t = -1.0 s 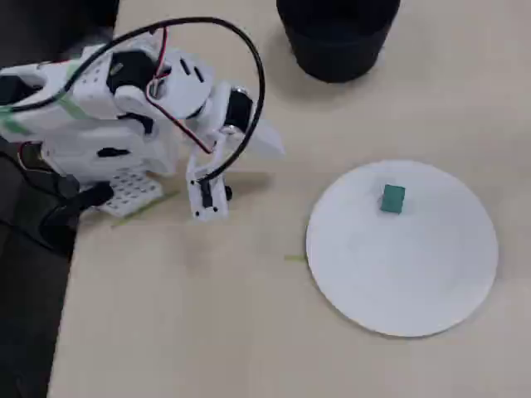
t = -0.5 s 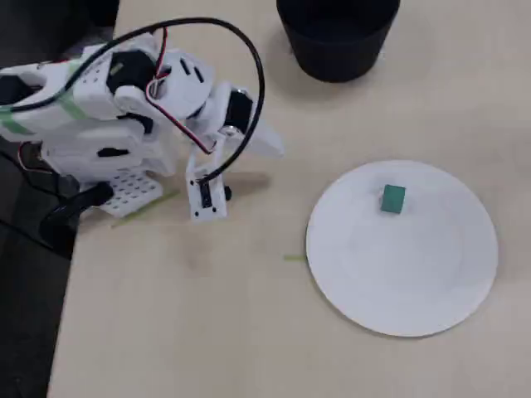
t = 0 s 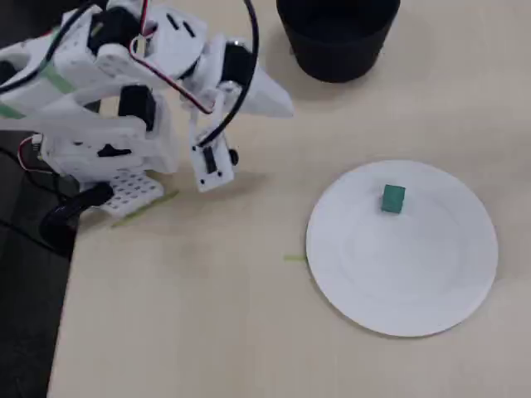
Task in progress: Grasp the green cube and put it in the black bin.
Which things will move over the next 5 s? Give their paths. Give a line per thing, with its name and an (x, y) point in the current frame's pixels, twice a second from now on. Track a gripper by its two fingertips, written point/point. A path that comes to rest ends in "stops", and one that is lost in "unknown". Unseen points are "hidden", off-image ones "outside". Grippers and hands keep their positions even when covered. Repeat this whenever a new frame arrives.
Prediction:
green cube: (392, 199) (392, 199) (392, 199) (392, 199) (392, 199) (396, 199) (403, 198) (412, 177) hidden hidden (322, 20)
white robot gripper: (290, 117)/(294, 113) (355, 132)/(369, 128) (381, 164)/(413, 163) (378, 184)/(422, 186) (379, 192)/(423, 195) (383, 199)/(417, 201) (392, 200)/(417, 203) (401, 179)/(424, 182) outside outside outside

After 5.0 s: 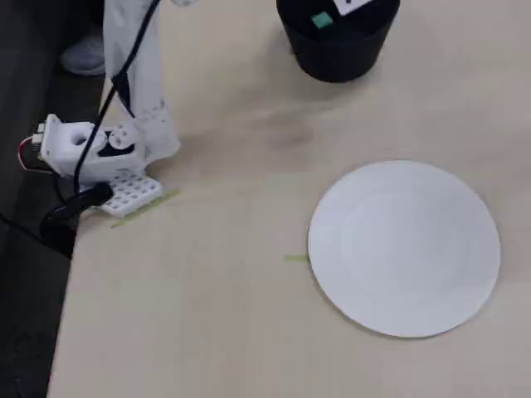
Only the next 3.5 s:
white robot gripper: outside (310, 45)/(316, 39) (271, 117)/(275, 112) (266, 148)/(270, 144) stops

